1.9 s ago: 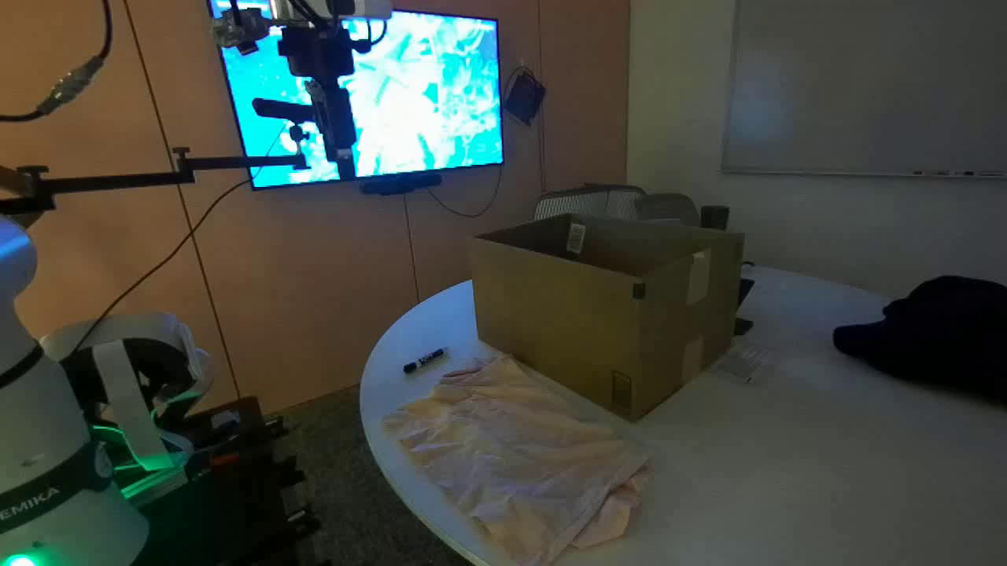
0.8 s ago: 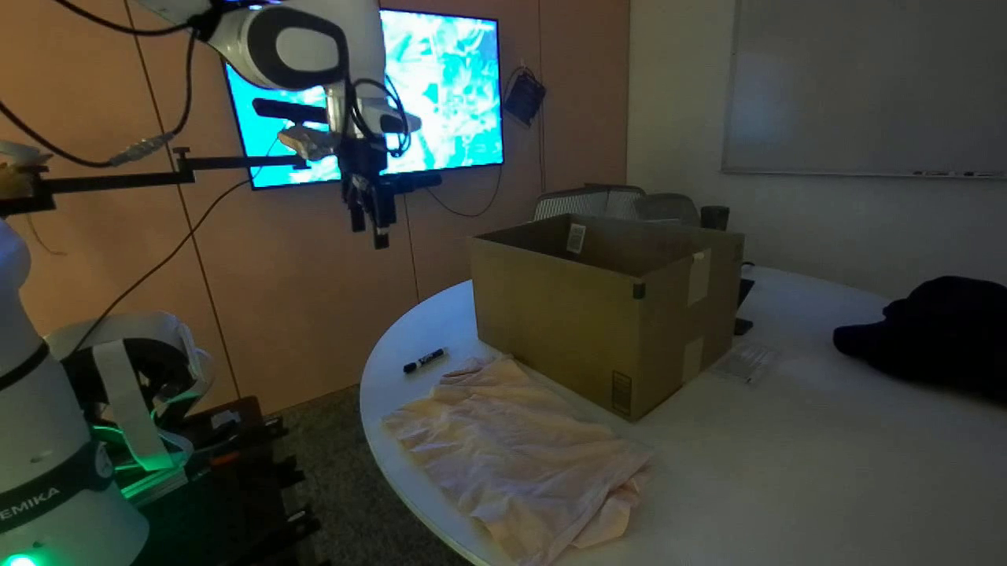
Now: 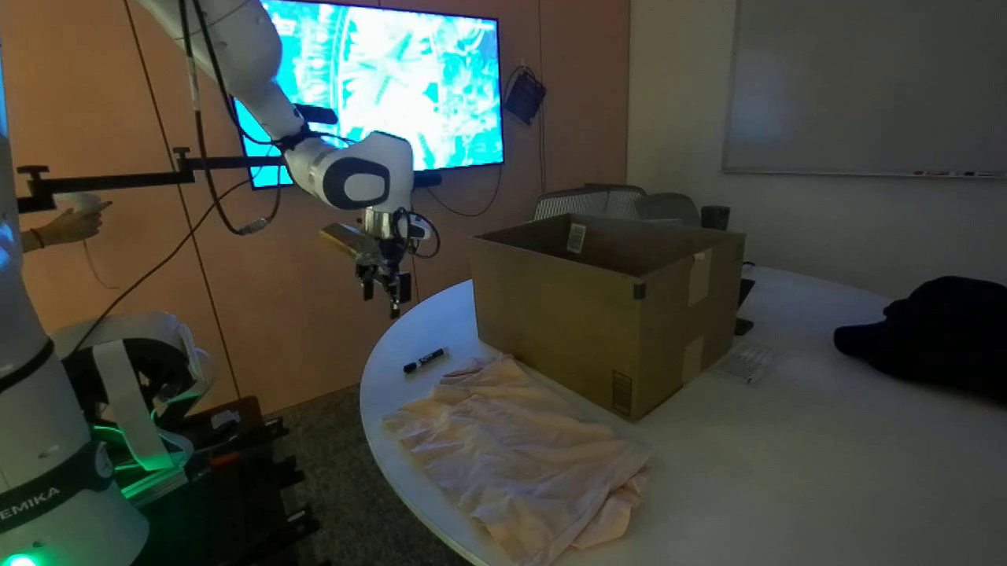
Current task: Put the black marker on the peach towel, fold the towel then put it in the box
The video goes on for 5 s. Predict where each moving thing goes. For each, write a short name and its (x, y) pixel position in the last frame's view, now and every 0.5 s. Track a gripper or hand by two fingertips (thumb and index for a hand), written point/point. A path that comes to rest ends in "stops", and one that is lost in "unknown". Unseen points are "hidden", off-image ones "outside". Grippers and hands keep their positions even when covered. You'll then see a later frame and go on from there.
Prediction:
black marker: (425, 360) (425, 360) (425, 360) (425, 360) (425, 360) (416, 354) (422, 356) (451, 368) (480, 380) (484, 410) (479, 429)
white VR controller: (80, 211) (92, 227) (86, 236) (80, 245) (72, 245) (52, 223) (37, 216) (32, 235) (27, 253) (25, 280) (17, 286)
human hand: (88, 211)/(101, 219) (98, 227)/(112, 233) (93, 237)/(108, 243) (87, 246)/(101, 252) (79, 247)/(93, 253) (64, 220)/(77, 227) (55, 204)/(68, 211) outside outside outside outside
gripper: (393, 316)/(368, 299) (410, 327)/(386, 310) (420, 350)/(394, 335) (434, 366)/(408, 352) (429, 370)/(413, 361) (411, 366)/(406, 363) (414, 349)/(409, 346) (447, 347)/(443, 344) (483, 385)/(479, 382) (482, 419)/(478, 416) (473, 447)/(470, 442)

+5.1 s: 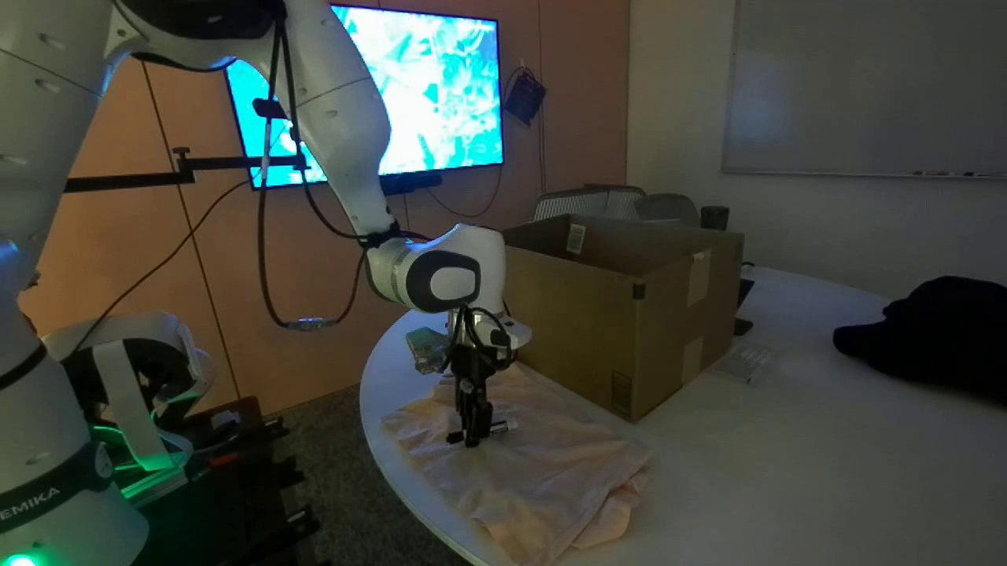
white VR controller: (16, 286) hidden hidden hidden (71, 253) (73, 259) (69, 267) (65, 281) (43, 266) (25, 255) hidden
human hand: outside outside outside outside (79, 252)/(93, 259) (80, 259)/(96, 266) (76, 268)/(91, 274) (70, 282)/(86, 290) (51, 267)/(64, 272) (36, 255)/(47, 258) outside
gripper: (472, 447)/(470, 443) (476, 443)/(466, 425) (465, 397)/(448, 377) (448, 370)/(430, 352) (456, 372)/(437, 354) (467, 381)/(447, 363) (481, 386)/(460, 368) (480, 397)/(458, 378) (469, 402)/(455, 389) (461, 389)/(460, 388) (462, 381)/(461, 380)

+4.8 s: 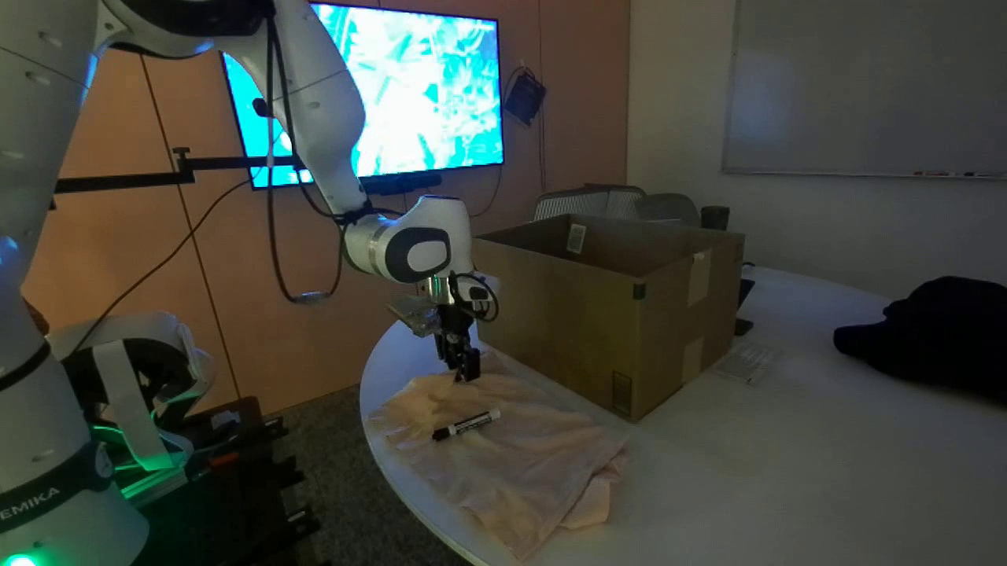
peach towel: (503, 448) (509, 455) (515, 462) (518, 466) (518, 467) (518, 467) (518, 467) (518, 467) (518, 467) (519, 469) (527, 476)
gripper: (460, 385)/(459, 383) (474, 380)/(472, 379) (489, 406)/(487, 405) (484, 439)/(477, 428) (495, 434)/(486, 407) (492, 434)/(478, 397) (494, 468)/(465, 425) (513, 499)/(473, 455) (545, 482)/(493, 453) (561, 485)/(507, 462) (586, 512)/(530, 486)

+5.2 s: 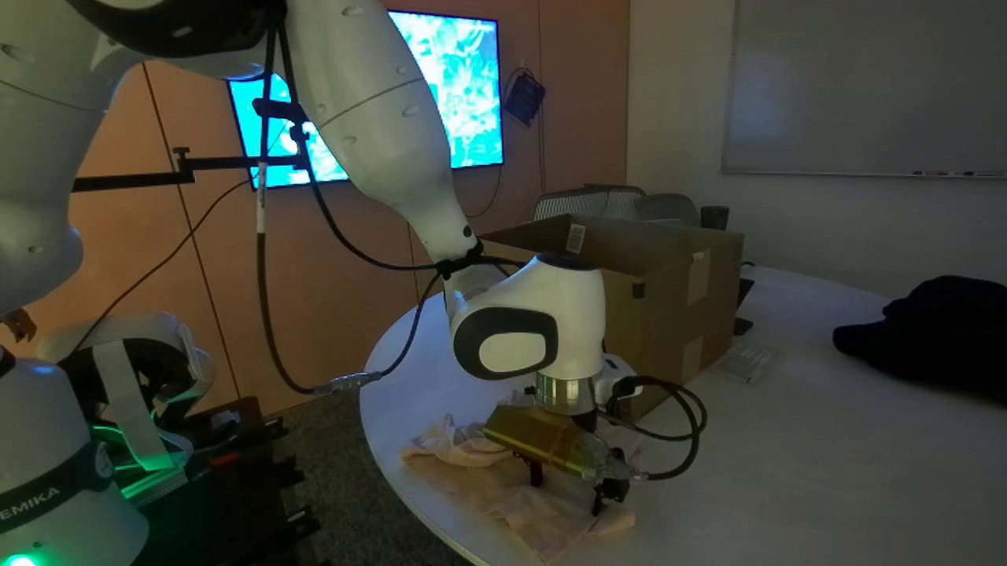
peach towel: (530, 480) (540, 481) (540, 481) (541, 482) (536, 485) (520, 486) (521, 473) (500, 444) (469, 424) (452, 415) (455, 415)
gripper: (596, 511)/(539, 486) (616, 502)/(557, 479) (642, 496)/(581, 475) (655, 519)/(592, 494) (628, 529)/(594, 512) (555, 518)/(555, 518) (541, 471)/(541, 471) (511, 408)/(511, 408) (467, 396)/(467, 396) (448, 397)/(438, 389) (442, 382)/(416, 360)

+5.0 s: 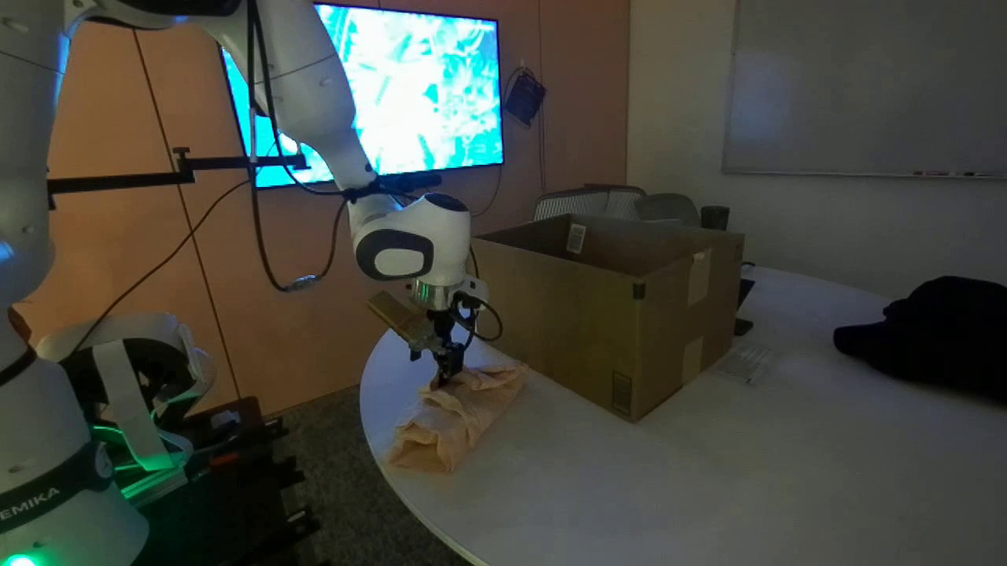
human hand: outside outside outside outside outside outside (44, 242)/(57, 250) (42, 250)/(54, 257) (40, 264)/(50, 270) (37, 277)/(46, 282) outside
gripper: (442, 382)/(416, 360) (439, 364)/(411, 342) (448, 385)/(419, 364) (453, 416)/(423, 396) (460, 431)/(431, 409) (468, 419)/(439, 399) (490, 380)/(458, 364) (495, 390)/(461, 375) (491, 421)/(458, 403) (493, 440)/(462, 419) (483, 437)/(468, 426)

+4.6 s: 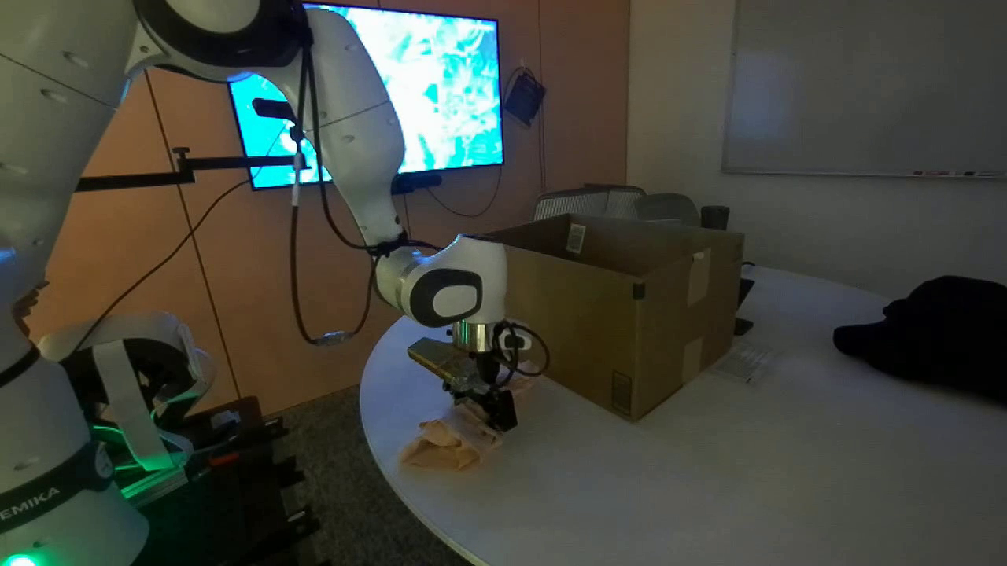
peach towel: (467, 417) (460, 411) (451, 397) (440, 326) (441, 242) (463, 205) (499, 213) (533, 222) (556, 226) (568, 236) hidden
white VR controller: hidden hidden hidden hidden (38, 82) (113, 96) (151, 114) (188, 132) (198, 159) (195, 170) hidden
human hand: (36, 280)/(46, 285) outside outside outside (45, 83)/(63, 91) (122, 96)/(136, 104) (159, 114)/(172, 121) (195, 133)/(207, 139) (205, 160)/(217, 166) (201, 170)/(214, 176) outside
gripper: (492, 441)/(462, 420) (480, 434)/(469, 426) (462, 408)/(456, 405) (452, 339)/(447, 336) (453, 245)/(447, 244) (475, 212)/(469, 211) (513, 226)/(508, 225) (543, 231)/(539, 230) (561, 242)/(557, 241) (564, 264)/(558, 261) (570, 252)/(551, 245)

